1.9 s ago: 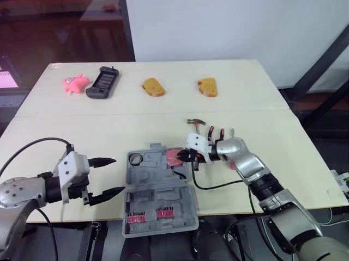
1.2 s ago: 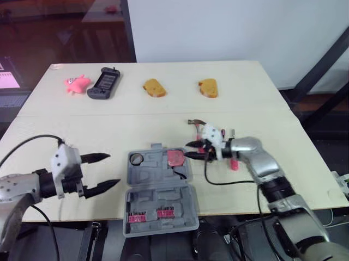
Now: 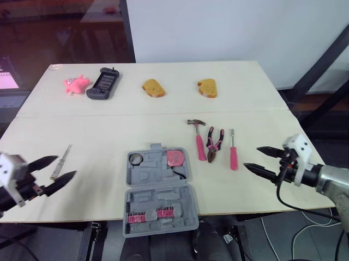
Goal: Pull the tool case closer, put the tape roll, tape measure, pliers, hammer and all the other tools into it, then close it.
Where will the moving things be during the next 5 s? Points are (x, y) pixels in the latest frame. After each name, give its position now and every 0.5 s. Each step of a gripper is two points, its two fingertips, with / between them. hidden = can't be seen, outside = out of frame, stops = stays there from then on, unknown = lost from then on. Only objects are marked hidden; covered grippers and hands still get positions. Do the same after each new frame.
pink and black pliers: (214, 144) (214, 144) (214, 144) (214, 143) (212, 142) (211, 142) (210, 141) (209, 140) (212, 134) (196, 129) (158, 156)
left gripper: (58, 157)/(76, 171) (116, 138)/(121, 164) (129, 143)/(131, 171) (129, 148)/(131, 176) (126, 148)/(129, 176) (125, 148)/(129, 176) (126, 150)/(130, 177) (126, 150)/(131, 178) (125, 150)/(130, 177) (113, 154)/(119, 180) (94, 167)/(103, 192)
right gripper: (256, 148)/(243, 164) (231, 146)/(213, 161) (225, 150)/(207, 161) (217, 147)/(205, 153) (214, 148)/(206, 152) (213, 148)/(207, 151) (213, 148)/(208, 150) (214, 147)/(209, 150) (218, 142)/(213, 145) (207, 134)/(204, 137) (174, 152)/(174, 157)

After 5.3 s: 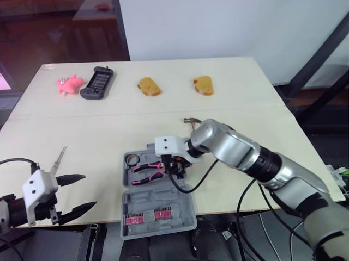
grey tool case: (157, 194) (157, 194) (157, 194) (157, 194) (157, 194) (157, 194) (157, 194) (157, 194) (160, 191) (162, 189) (155, 171)
pink and black pliers: (152, 173) (147, 174) (146, 175) (147, 175) (146, 175) (146, 177) (150, 177) (152, 176) (153, 174) (155, 172) (149, 158)
clear tester screwdriver: (56, 165) (56, 165) (56, 165) (56, 165) (56, 165) (56, 165) (57, 166) (59, 165) (61, 164) stops
pink tape measure: hidden hidden hidden (172, 158) hidden hidden (172, 160) (173, 159) (175, 158) (177, 156) (171, 144)
black tape roll: (132, 160) (132, 160) (132, 160) (132, 160) (132, 160) (132, 162) (132, 162) (135, 161) (137, 159) (139, 158) (135, 144)
left gripper: (86, 176)/(97, 202) (86, 177)/(97, 203) (87, 174)/(97, 200) (92, 173)/(100, 199) (97, 170)/(105, 197) (95, 173)/(104, 197) (87, 175)/(98, 196) (113, 196)/(113, 198) (124, 190)/(124, 192) (134, 184)/(134, 186) (129, 168)/(129, 170)
right gripper: (166, 169)/(166, 173) (162, 170)/(162, 174) (159, 169)/(158, 175) (153, 161)/(150, 174) (152, 165)/(153, 174) (150, 167)/(155, 174) (148, 152)/(149, 154) (198, 175)/(197, 177) (193, 177)/(192, 179) (188, 179)/(187, 181) (179, 164)/(178, 166)

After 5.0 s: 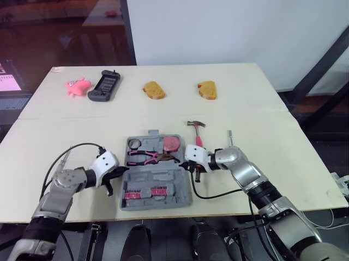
grey tool case: (155, 171) (154, 170) (155, 169) (157, 168) (161, 169) (162, 168) (164, 168) (165, 170) (162, 170) (161, 170) (159, 171)
pink and black pliers: (149, 158) (148, 157) (150, 156) (152, 155) (155, 156) (156, 155) (158, 155) (159, 156) (156, 157) (154, 157) (153, 157)
pink tape measure: (171, 144) (170, 143) (171, 142) (174, 142) (177, 142) (178, 142) (180, 143) (180, 143) (176, 143) (175, 143) (173, 143)
black tape roll: (135, 144) (134, 143) (135, 143) (138, 142) (141, 142) (142, 142) (144, 141) (144, 143) (140, 144) (138, 144) (136, 144)
left gripper: (129, 168)/(129, 170) (128, 166)/(127, 167) (130, 165)/(129, 167) (132, 165)/(132, 166) (135, 165)/(135, 166) (137, 164)/(136, 166) (139, 164)/(138, 165) (134, 164)/(134, 165) (102, 159)/(104, 162) (60, 161)/(72, 168) (19, 163)/(41, 175)
right gripper: (179, 164)/(178, 166) (178, 163)/(177, 165) (179, 162)/(178, 163) (182, 162)/(181, 163) (185, 162)/(184, 164) (186, 163)/(185, 164) (189, 163)/(188, 165) (197, 164)/(197, 166) (220, 163)/(219, 166) (248, 154)/(243, 165) (276, 146)/(267, 163)

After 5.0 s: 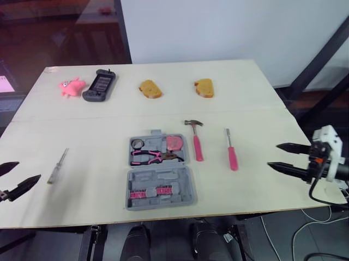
clear tester screwdriver: (57, 167) (55, 167) (55, 167) (52, 169) (59, 163) (62, 162) (73, 166) (100, 171) (107, 173) stops
left gripper: (19, 163)/(41, 175) (16, 188)/(45, 194) (2, 209)/(35, 207) (0, 162)/(22, 164) (39, 154)/(61, 156) (58, 156)/(72, 156) (75, 169)/(81, 160) (102, 179)/(107, 166) (107, 175)/(111, 171) (106, 171)/(113, 176) (111, 172)/(115, 175)
right gripper: (276, 146)/(267, 163) (207, 138)/(209, 163) (184, 131)/(190, 157) (184, 130)/(184, 157) (191, 128)/(187, 153) (197, 128)/(191, 151) (197, 129)/(191, 153) (196, 132)/(189, 155) (193, 134)/(185, 157) (192, 136)/(182, 158) (192, 137)/(182, 159)

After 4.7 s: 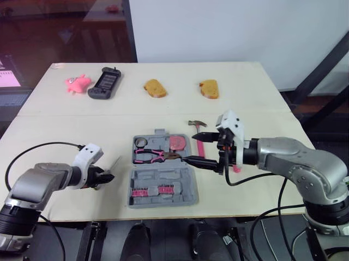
clear tester screwdriver: (107, 173) (109, 174) (99, 163) (114, 148) (141, 146) (151, 153) (153, 159) (155, 165) (156, 168) stops
left gripper: (106, 171)/(115, 177) (112, 172)/(114, 174) (103, 161)/(105, 164) (119, 146)/(120, 150) (141, 145)/(142, 148) (148, 152)/(149, 155) (151, 158)/(151, 162) (153, 164)/(154, 168) (155, 167)/(155, 172) stops
right gripper: (191, 137)/(182, 159) (192, 137)/(182, 159) (191, 144)/(184, 168) (202, 151)/(196, 176) (215, 154)/(207, 181) (215, 158)/(207, 185) (210, 163)/(202, 188) (205, 167)/(197, 192) (203, 171)/(196, 195) stops

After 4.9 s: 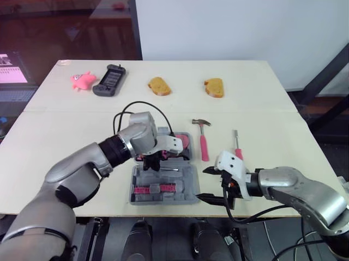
left gripper: (156, 167)/(157, 172) (158, 166)/(158, 170) (155, 165)/(156, 169) (155, 165)/(155, 169) (157, 163)/(157, 174) (160, 159)/(160, 179) (158, 149)/(159, 169) (159, 152)/(160, 166) (161, 159)/(162, 165) (162, 164)/(162, 167) (153, 154)/(153, 156)
right gripper: (202, 171)/(195, 195) (200, 170)/(193, 195) (199, 170)/(192, 194) (198, 170)/(190, 194) (197, 170)/(190, 194) (197, 170)/(190, 194) (197, 171)/(190, 195) (196, 169)/(190, 193) (196, 165)/(189, 190) (196, 163)/(190, 188) (206, 156)/(198, 180)

